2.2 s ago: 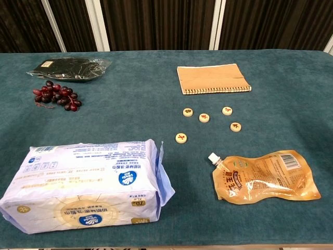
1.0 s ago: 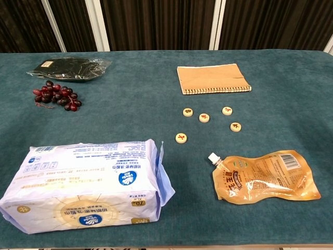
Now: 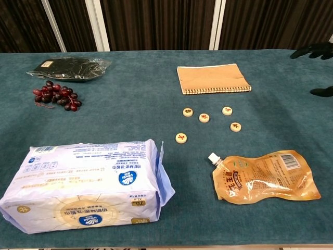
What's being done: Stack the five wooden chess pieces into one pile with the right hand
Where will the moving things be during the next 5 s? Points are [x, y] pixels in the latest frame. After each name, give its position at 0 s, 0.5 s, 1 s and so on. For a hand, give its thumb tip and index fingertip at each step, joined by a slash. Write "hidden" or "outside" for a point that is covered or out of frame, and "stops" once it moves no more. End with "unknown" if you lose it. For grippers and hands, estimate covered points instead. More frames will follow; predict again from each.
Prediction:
round wooden chess piece with black character: [188, 113] [188, 113] [188, 113] [188, 113] [188, 113] [188, 113] [188, 113] [188, 113] [188, 113] [198, 107] [206, 113]
right robot hand: [311, 92]/[291, 57] [262, 97]/[248, 73] [219, 102]/[208, 82] [193, 108]/[185, 93] [192, 114]/[186, 104] [190, 115]/[185, 106] [190, 116]/[186, 108] [189, 117]/[186, 109] [188, 116]/[186, 108] [198, 111]/[195, 103] [206, 117]/[202, 109]

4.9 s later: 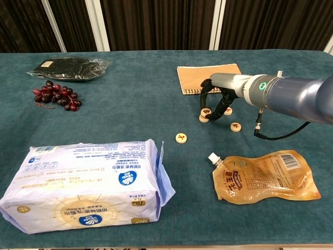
right robot hand: [207, 116]/[203, 109] [203, 120]/[200, 112] [203, 119]/[200, 111] [205, 119]/[202, 111] [206, 118]/[202, 111] [204, 119]/[201, 111] [205, 118]/[201, 111] [203, 120]/[195, 110] [198, 124]/[185, 109] [185, 132]/[173, 116] [185, 139]/[173, 124]

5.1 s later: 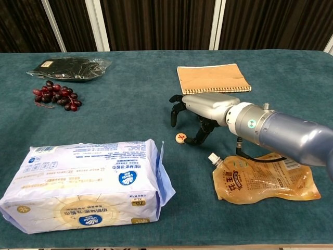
round wooden chess piece with red character: [181, 138] [181, 138] [181, 138] [182, 139] [184, 136] [191, 122] [202, 111] [206, 112] stops
right robot hand: [185, 140]/[173, 126] [185, 141]/[176, 131] [185, 143]/[178, 134] [185, 144]/[179, 135] [186, 140]/[181, 132] [193, 126]/[188, 118] [204, 116]/[199, 108] [208, 116]/[203, 108] stops

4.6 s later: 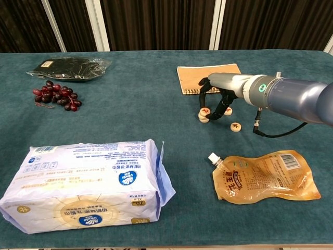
right robot hand: [207, 116]/[202, 108] [207, 116]/[202, 108] [207, 116]/[202, 107] [209, 115]/[204, 107] [211, 116]/[207, 108] [213, 116]/[209, 109] [213, 116]/[210, 111] [212, 116]/[209, 111] [215, 114]/[210, 108] [213, 116]/[199, 93] [204, 118]/[190, 91]

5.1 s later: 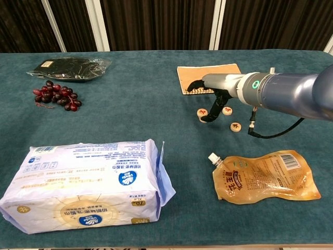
right robot hand: [202, 118]/[188, 91] [199, 117]/[187, 90] [198, 117]/[187, 90] [201, 115]/[190, 88] [214, 108]/[202, 83] [231, 111]/[218, 89] [238, 116]/[228, 101] [233, 117]/[224, 104] [231, 117]/[225, 107] [230, 118]/[226, 110] [228, 116]/[226, 109]

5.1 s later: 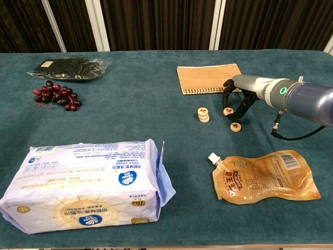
round wooden chess piece with red character: [228, 111] [229, 103] [213, 103] [204, 106] [200, 108] [202, 108] stops
right robot hand: [228, 116]/[225, 108] [229, 107]/[226, 99] [214, 107]/[210, 99] [203, 110]/[200, 104] [200, 112]/[197, 105] [201, 112]/[198, 105] [203, 111]/[199, 105] [203, 111]/[198, 105] [200, 112]/[196, 106] stops

